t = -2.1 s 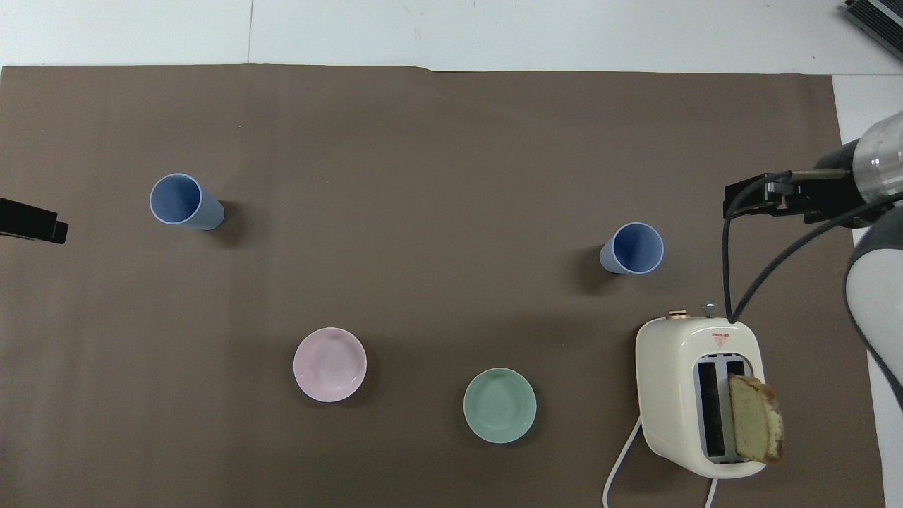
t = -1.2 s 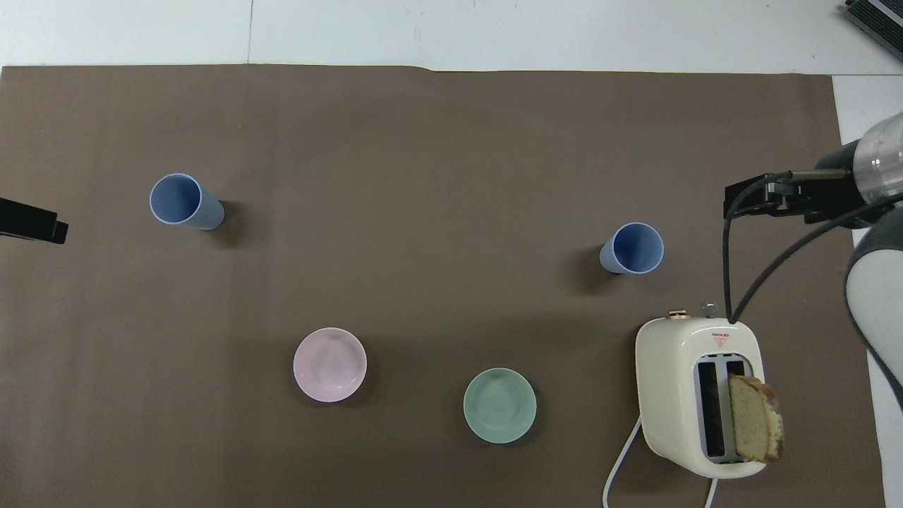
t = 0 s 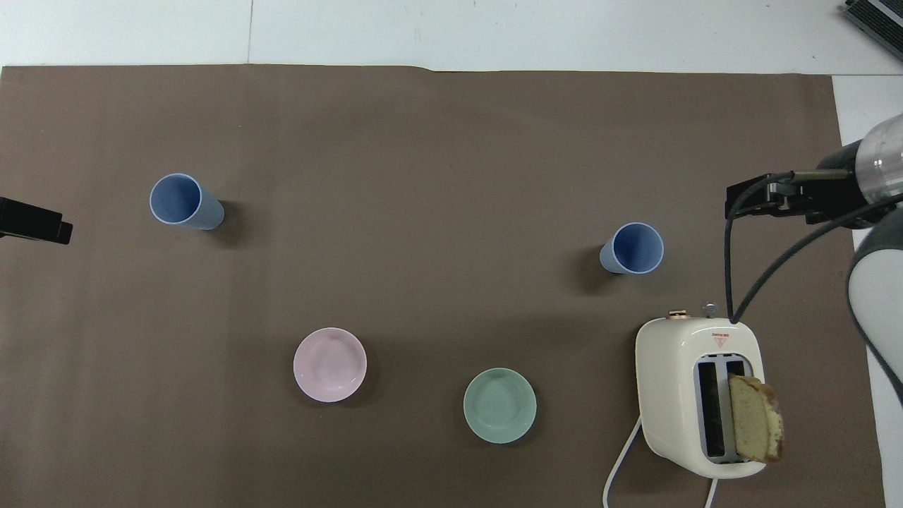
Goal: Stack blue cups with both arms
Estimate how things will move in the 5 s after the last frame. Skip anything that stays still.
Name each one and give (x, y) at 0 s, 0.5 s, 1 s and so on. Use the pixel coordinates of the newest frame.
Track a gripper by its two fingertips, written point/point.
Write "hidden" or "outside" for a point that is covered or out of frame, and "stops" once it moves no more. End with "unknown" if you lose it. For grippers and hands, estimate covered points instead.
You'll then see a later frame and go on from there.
blue cup: (185, 202) (185, 202) (185, 202) (185, 202) (185, 202) (185, 202) (186, 202) (187, 202) (187, 205) (242, 199) (357, 224)
robot's left gripper: (59, 232)/outside (58, 219)/outside (72, 200)/outside (106, 198)/(30, 189) (136, 211)/(69, 205) (161, 201)/(102, 197) (169, 189)/(113, 187) (179, 202)/(138, 202) (165, 208)/(163, 208) (208, 198)/(205, 198) (339, 224)/(336, 225)

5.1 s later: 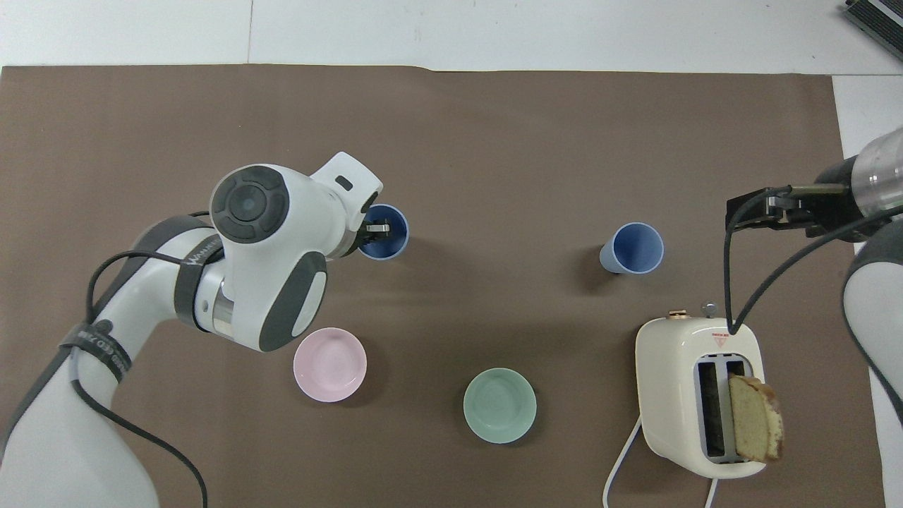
blue cup: (382, 231) (430, 262) stops
blue cup: (632, 250) (632, 250) (632, 250) (632, 250) (632, 250) (623, 241) (562, 229) (462, 235) (420, 243) (418, 247) (419, 253)
robot's left gripper: (362, 235)/(359, 235) (409, 263)/(405, 263) (412, 244)/(368, 249) (315, 221)/(255, 223) (174, 208)/(102, 203) (95, 215)/(12, 210) (90, 223)/(7, 218) (90, 228)/(7, 223) (79, 228)/outside stops
robot's right gripper: (805, 228)/(731, 223) (810, 231)/(737, 225) (788, 231)/(718, 226) (714, 246)/(658, 244) (676, 255)/(639, 253) (650, 246)/(647, 246) (605, 221)/(602, 221) (493, 238)/(490, 238) (453, 245)/(450, 245) (451, 246)/(449, 246) (445, 267)/(442, 267)

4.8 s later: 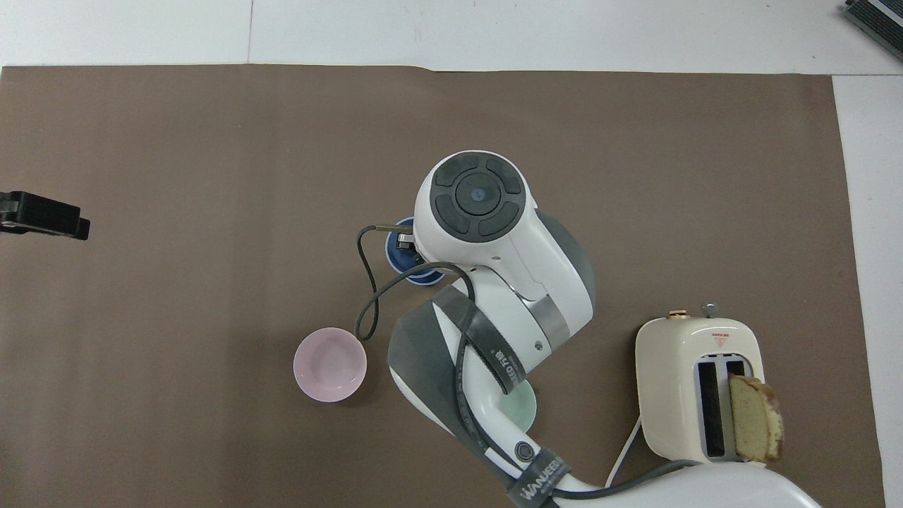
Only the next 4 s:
robot's right gripper: (449, 252)/(446, 251) (449, 265)/(447, 265) (468, 253)/(465, 252) (462, 261)/(457, 260) (485, 262)/(437, 254) (636, 217)/(565, 215) (786, 211)/(704, 213) (808, 231)/(730, 230) (811, 233)/(734, 232)

